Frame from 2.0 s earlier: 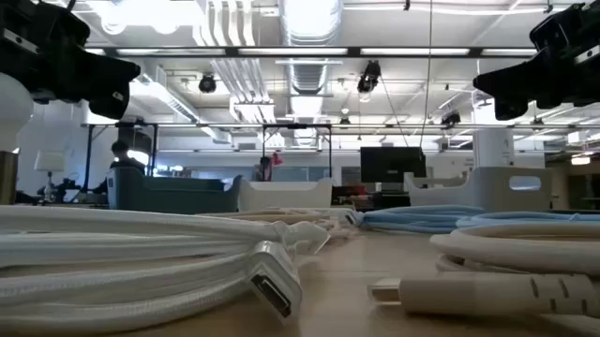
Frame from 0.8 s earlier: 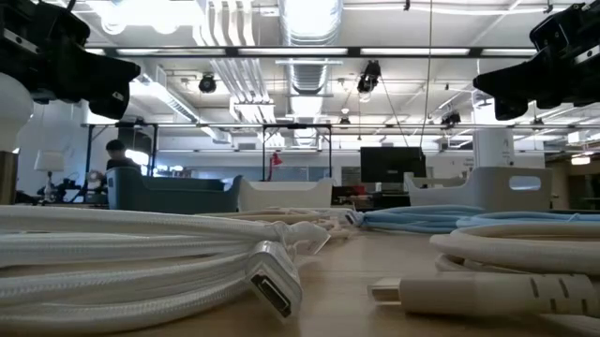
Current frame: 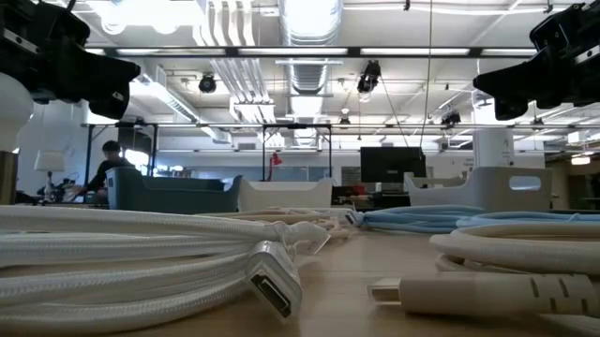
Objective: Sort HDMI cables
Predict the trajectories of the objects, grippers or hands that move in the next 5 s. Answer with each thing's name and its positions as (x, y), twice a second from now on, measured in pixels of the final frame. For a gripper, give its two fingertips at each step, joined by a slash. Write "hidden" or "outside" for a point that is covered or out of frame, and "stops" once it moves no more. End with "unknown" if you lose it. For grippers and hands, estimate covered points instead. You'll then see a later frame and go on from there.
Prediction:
robot's left gripper: (135, 76)/(133, 75) (135, 76)/(133, 75) (135, 76)/(133, 75) (135, 76)/(133, 75) (135, 76)/(133, 75) (135, 76)/(133, 75) (135, 76)/(133, 75) (135, 76)/(133, 75) (135, 76)/(133, 75) (135, 81)/(133, 80) (146, 59)/(145, 57)
robot's right gripper: (476, 84)/(474, 85) (476, 84)/(474, 85) (476, 84)/(474, 85) (476, 84)/(474, 85) (476, 84)/(474, 85) (476, 84)/(474, 85) (476, 84)/(474, 85) (476, 84)/(474, 85) (476, 84)/(474, 85) (475, 78)/(474, 79) (474, 48)/(473, 50)

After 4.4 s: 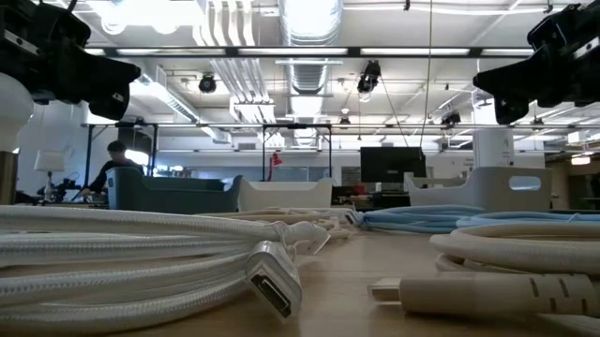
coiled blue HDMI cable: (417, 220) (417, 220) (417, 220) (417, 220) (417, 220) (416, 220) (398, 216) (370, 169) (312, 106) (289, 100) (286, 102)
robot's left gripper: (135, 81)/(133, 79) (145, 59)/(143, 58) (154, 65)/(152, 64) (161, 62)/(154, 53) (169, 69)/(167, 61) (169, 70)/(167, 61) (169, 70)/(167, 62) (169, 74)/(168, 59) (179, 87)/(179, 70) (219, 95)/(223, 81) (252, 85)/(258, 71)
robot's right gripper: (476, 81)/(474, 83) (475, 62)/(473, 64) (465, 38)/(462, 43) (417, 55)/(415, 67) (393, 161)/(392, 171) (393, 232)/(394, 233) (390, 229)/(390, 229) (370, 177)/(370, 177) (296, 112)/(296, 112) (275, 113)/(275, 113) (277, 116)/(277, 116)

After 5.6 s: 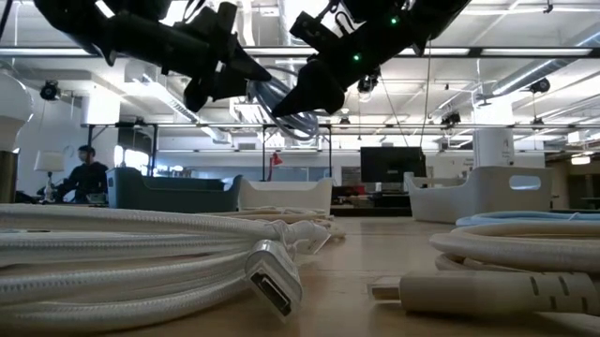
coiled blue HDMI cable: (284, 101) (269, 100) (253, 99) (225, 112) (193, 130) (167, 154) (180, 145) (163, 144) (154, 169) (154, 175) (151, 174)
robot's left gripper: (263, 89)/(270, 79) (265, 92)/(267, 89) (231, 88)/(233, 85) (220, 97)/(223, 95) (196, 102)/(199, 101) (143, 127)/(145, 127) (158, 121)/(160, 119) (138, 116)/(140, 116) (136, 142)/(138, 142) (132, 130)/(140, 134) (129, 117)/(138, 121)
robot's right gripper: (273, 113)/(273, 112) (276, 118)/(278, 116) (272, 117)/(274, 113) (248, 70)/(247, 71) (251, 73)/(252, 72) (275, 106)/(276, 103) (276, 108)/(277, 105) (277, 109)/(277, 106) (278, 110)/(278, 107) stops

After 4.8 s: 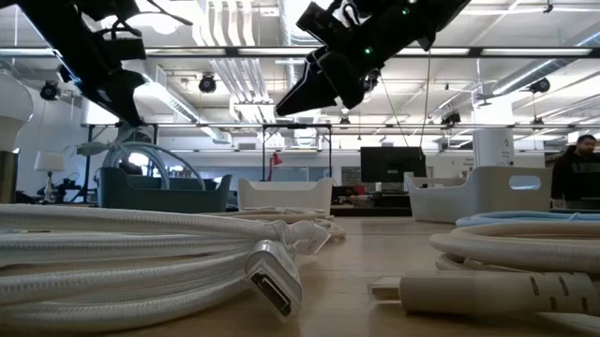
coiled blue HDMI cable: hidden hidden hidden hidden hidden hidden hidden (17, 207) (125, 151) (161, 147) (169, 156)
white braided HDMI cable: (141, 267) (141, 267) (141, 267) (141, 267) (141, 267) (141, 266) (142, 266) (187, 255) (203, 256) stops
robot's left gripper: (128, 119)/(137, 123) (147, 101)/(154, 102) (178, 111)/(179, 109) (163, 115)/(146, 98) (65, 155)/(27, 134) (47, 199)/(2, 188) outside (12, 238)/outside (148, 123)/(145, 124) (204, 100)/(204, 102) (168, 131)/(168, 133)

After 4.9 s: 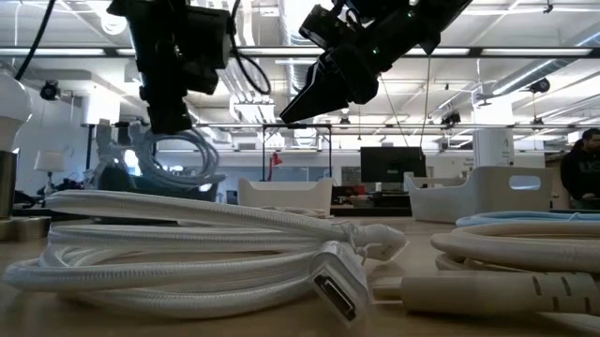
coiled blue HDMI cable: (142, 173) (140, 173) (138, 173) (132, 175) (127, 176) (123, 177) stops
coiled blue HDMI cable: (171, 157) (162, 153) (154, 152) (149, 160) (145, 169) (142, 175) stops
robot's left gripper: (172, 132)/(172, 134) (161, 121)/(162, 122) (140, 130)/(141, 132) (125, 139)/(126, 140) (146, 144)/(148, 148) (144, 150)/(147, 157) (156, 137)/(159, 144) (203, 135)/(204, 140) (234, 91)/(232, 88) (223, 87)/(222, 84) (221, 95)/(220, 91)
robot's right gripper: (285, 120)/(283, 118) (286, 123)/(284, 122) (287, 124)/(285, 123) (287, 124)/(285, 122) (287, 124)/(285, 122) (287, 124)/(284, 122) (287, 124)/(284, 122) (289, 135)/(289, 135) (291, 102)/(296, 101) (276, 158)/(282, 159) (254, 204)/(261, 203)

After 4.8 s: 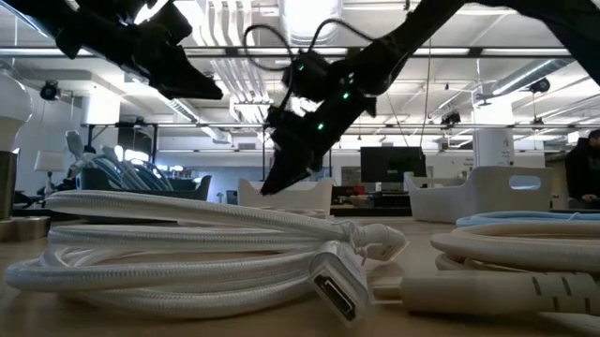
coiled white HDMI cable: (281, 216) (281, 216) (281, 216) (283, 216) (283, 168) (280, 141) (283, 173) (287, 181) stops
robot's right gripper: (260, 193)/(267, 194) (261, 202)/(268, 201) (266, 201)/(273, 201) (277, 224)/(280, 222) (281, 168)/(282, 168) (268, 139)/(270, 138) (266, 176)/(270, 175) (267, 179)/(275, 177) (266, 161)/(275, 159) (275, 175)/(283, 178) (286, 207)/(294, 210)

